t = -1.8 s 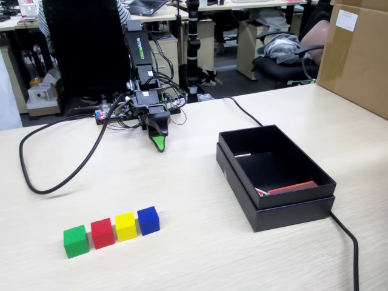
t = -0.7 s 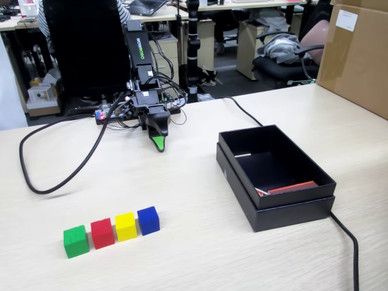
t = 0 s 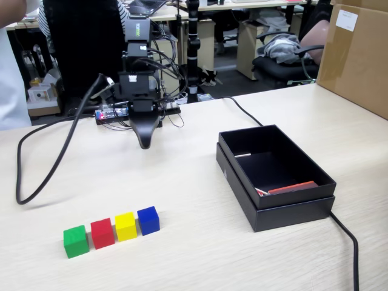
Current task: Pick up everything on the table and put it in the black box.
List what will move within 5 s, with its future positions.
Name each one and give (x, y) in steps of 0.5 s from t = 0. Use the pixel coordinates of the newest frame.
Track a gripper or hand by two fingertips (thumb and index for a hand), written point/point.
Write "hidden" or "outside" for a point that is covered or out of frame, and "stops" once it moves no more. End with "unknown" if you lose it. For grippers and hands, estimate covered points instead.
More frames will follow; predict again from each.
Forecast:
green cube: (76, 241) (76, 241) (76, 241) (76, 241) (65, 226) (154, 181) (269, 129) (269, 162) stops
black robot gripper: (145, 146)/(145, 147) (105, 183)/(102, 191) (65, 220)/(59, 235) (75, 233)/(71, 246) (66, 225)/(64, 237) (153, 181)/(159, 190) (265, 129)/(282, 135) (257, 138)/(286, 136) (113, 156)/(111, 161) (99, 205)/(98, 215) (101, 227)/(101, 241)

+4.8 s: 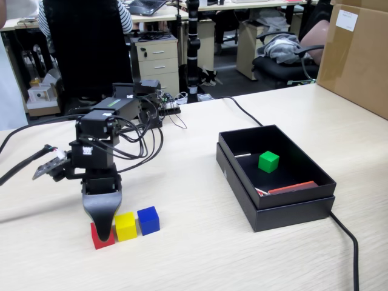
red cube: (102, 233) (101, 228) (156, 130) (239, 150) (258, 161) (260, 170) stops
yellow cube: (126, 227) (126, 227) (126, 227) (126, 227) (126, 227) (126, 227) (126, 227) (126, 225) (134, 196) (205, 131) (268, 144)
black robot gripper: (102, 226)/(104, 241) (99, 229)/(98, 241) (152, 130)/(159, 139) (235, 149)/(248, 159) (217, 145)/(229, 145) (174, 135)/(184, 124) (120, 191)/(118, 198) (123, 219)/(122, 232) (133, 197)/(135, 209) (200, 131)/(211, 140) (261, 144)/(279, 149)

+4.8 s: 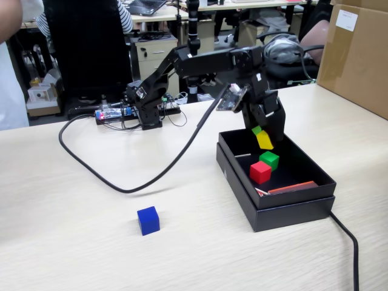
yellow cube: (267, 139) (270, 152) stops
blue cube: (149, 221) (149, 221) (149, 221) (149, 221) (147, 213) (208, 126) (266, 140) (260, 155) (263, 161) stops
black robot gripper: (261, 139)/(276, 146) (260, 152)/(283, 155) (189, 175)/(200, 180) (146, 198)/(149, 209) (145, 214)/(147, 227) (202, 126)/(216, 135) (260, 140)/(276, 148) (255, 155)/(270, 164) (247, 132)/(272, 128) (189, 131)/(198, 118) (165, 139)/(168, 123)

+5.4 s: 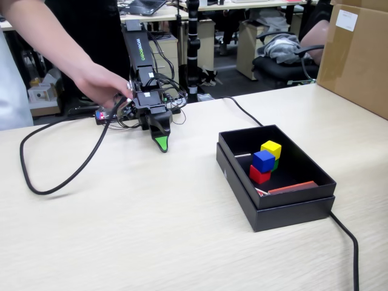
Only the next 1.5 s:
human hand: (132, 98)/(119, 108) (132, 97)/(119, 108) (108, 104)/(101, 113) (94, 108)/(90, 116)

